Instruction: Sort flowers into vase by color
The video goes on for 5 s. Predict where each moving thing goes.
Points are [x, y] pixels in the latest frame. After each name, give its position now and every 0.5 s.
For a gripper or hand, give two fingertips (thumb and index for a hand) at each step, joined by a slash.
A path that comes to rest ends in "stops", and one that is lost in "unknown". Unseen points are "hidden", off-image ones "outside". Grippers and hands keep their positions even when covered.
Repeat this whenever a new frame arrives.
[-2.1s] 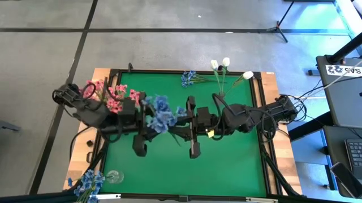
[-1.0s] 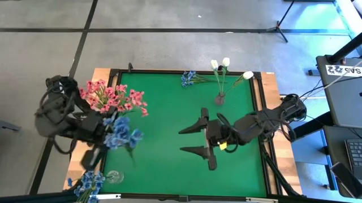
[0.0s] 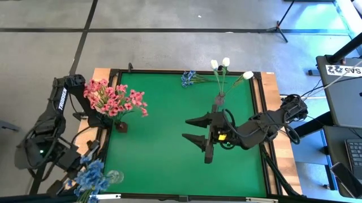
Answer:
blue flower bunch: [94, 175] [103, 171] [110, 167] [104, 166] [103, 167] [103, 166] [96, 169] [92, 168] [94, 165] stops
clear glass vase: [113, 177] [113, 177] [113, 177] [113, 177] [110, 177] [108, 177] [108, 177] [105, 179] stops
robot's left gripper: [100, 182]/[100, 182] [110, 174]/[109, 174] [118, 169]/[118, 169] [111, 167]/[111, 168] [111, 170]/[110, 170] [111, 168]/[109, 171] [102, 171]/[97, 177] [94, 169]/[90, 174] [91, 168]/[88, 172] [88, 168]/[86, 172] [82, 170]/[83, 175]
robot's right gripper: [182, 134]/[185, 122] [182, 131]/[186, 120] [182, 127]/[186, 116] [182, 125]/[187, 115] [182, 124]/[187, 113] [182, 124]/[187, 113] [182, 124]/[187, 113] [179, 123]/[183, 113] [179, 124]/[184, 113] [181, 125]/[185, 114] [183, 126]/[188, 115]

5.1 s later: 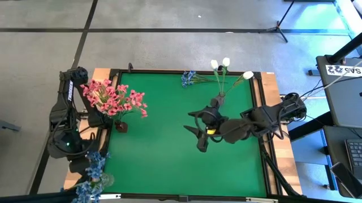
blue flower bunch: [198, 79] [198, 79] [198, 79] [198, 79] [198, 79] [198, 79] [198, 79] [198, 77] [199, 66] [200, 55] [213, 25]
human hand: outside outside outside outside outside [213, 195]/[219, 183] [238, 179]/[253, 169] [245, 192]/[255, 184] [248, 193]/[257, 185] [251, 194]/[258, 187] outside
robot's left gripper: [82, 171]/[83, 176] [72, 173]/[77, 177] [68, 169]/[73, 171] [72, 150]/[72, 151] [102, 135]/[95, 140] [117, 96]/[115, 103] [123, 72]/[125, 75] [123, 67]/[126, 70] [125, 68]/[127, 72] [127, 72]/[129, 77] [128, 76]/[129, 81]
robot's right gripper: [184, 126]/[189, 115] [185, 131]/[189, 119] [184, 131]/[187, 119] [174, 117]/[177, 105] [164, 85]/[169, 76] [187, 43]/[193, 36] [217, 39]/[222, 36] [217, 79]/[219, 74] [213, 82]/[214, 78] [214, 71]/[214, 71] [231, 39]/[231, 39]

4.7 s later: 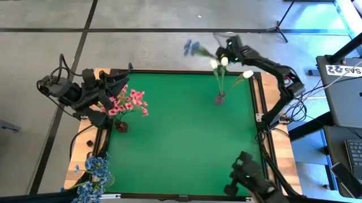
blue flower bunch: [200, 51] [222, 7] [214, 34] [158, 106] [156, 96] [158, 94] [158, 103] [153, 98] [152, 99] [148, 105] [119, 126]
robot's left gripper: [127, 74]/[129, 78] [129, 77]/[130, 84] [142, 87]/[144, 94] [168, 116]/[167, 125] [170, 113]/[170, 123] [171, 111]/[171, 120] [170, 112]/[170, 121] [170, 116]/[169, 125] [173, 109]/[172, 118] [169, 121]/[169, 122] [132, 153]/[131, 154]
robot's right gripper: [217, 59]/[217, 58] [237, 27]/[237, 27] [220, 59]/[220, 59] [185, 118]/[185, 118] [172, 119]/[172, 119] [171, 120]/[171, 120] [173, 123]/[173, 122] [171, 120]/[172, 119] [170, 122]/[170, 121] [171, 127]/[172, 120] [186, 120]/[187, 109]

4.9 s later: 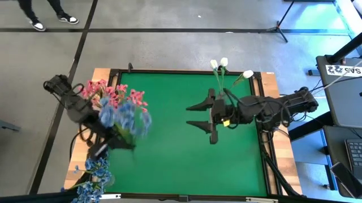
blue flower bunch: [124, 122] [98, 141] [97, 130] [81, 109] [70, 111] [76, 129] [81, 135] [84, 138] [87, 140] [94, 143] [97, 144]
robot's left gripper: [136, 146]/[135, 148] [112, 163]/[110, 164] [111, 156]/[110, 157] [105, 132]/[104, 133] [83, 134]/[82, 135] [86, 151]/[85, 152] [80, 157]/[79, 157] [89, 161]/[89, 161] [96, 163]/[95, 163] [101, 163]/[100, 164] [103, 163]/[102, 163]
robot's right gripper: [186, 123]/[186, 110] [186, 115]/[188, 104] [186, 101]/[190, 91] [185, 99]/[188, 89] [185, 98]/[189, 89] [186, 90]/[191, 82] [188, 84]/[194, 78] [189, 85]/[195, 79] [189, 87]/[196, 81] stops

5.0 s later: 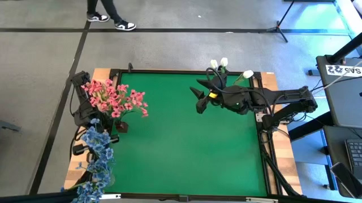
blue flower bunch: [97, 144] [89, 134] [78, 128] [76, 99] [106, 89] [128, 84] [130, 92] [131, 96] [134, 112] [144, 121] [149, 124]
robot's left gripper: [103, 163]/[102, 163] [98, 158]/[98, 158] [98, 154]/[97, 155] [107, 125]/[107, 126] [132, 109]/[132, 110] [150, 101]/[150, 102] [154, 112]/[154, 113] [155, 112]/[155, 113] [148, 122]/[147, 127] [150, 123]/[149, 130] [159, 125]/[160, 135]
robot's right gripper: [191, 88]/[197, 81] [189, 86]/[196, 78] [188, 90]/[194, 81] [185, 106]/[189, 96] [160, 131]/[162, 120] [156, 131]/[157, 120] [156, 126]/[158, 117] [158, 123]/[158, 122] [173, 126]/[173, 125] [183, 134]/[183, 133] [187, 136]/[187, 135]

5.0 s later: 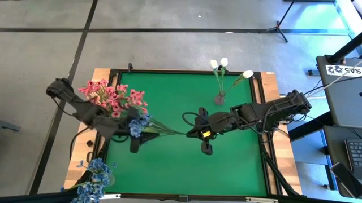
blue flower bunch: [149, 124] [150, 124] [146, 126] [118, 135] [90, 143] [81, 153] [79, 148] [81, 141] [79, 144] [83, 150] [93, 153]
robot's left gripper: [158, 125]/[159, 134] [162, 122]/[164, 132] [162, 125]/[163, 128] [146, 136]/[146, 136] [100, 160]/[100, 160] [70, 169]/[69, 169] [77, 163]/[77, 163] [83, 154]/[83, 154] [78, 148]/[78, 148] [81, 153]/[81, 153] [88, 155]/[88, 155]
robot's right gripper: [187, 136]/[187, 135] [188, 133]/[188, 133] [188, 133]/[188, 131] [190, 126]/[192, 112] [196, 124]/[200, 112] [197, 139]/[203, 131] [194, 146]/[200, 139] [196, 147]/[202, 139] [194, 143]/[201, 136] [195, 141]/[201, 134] [195, 134]/[202, 127]

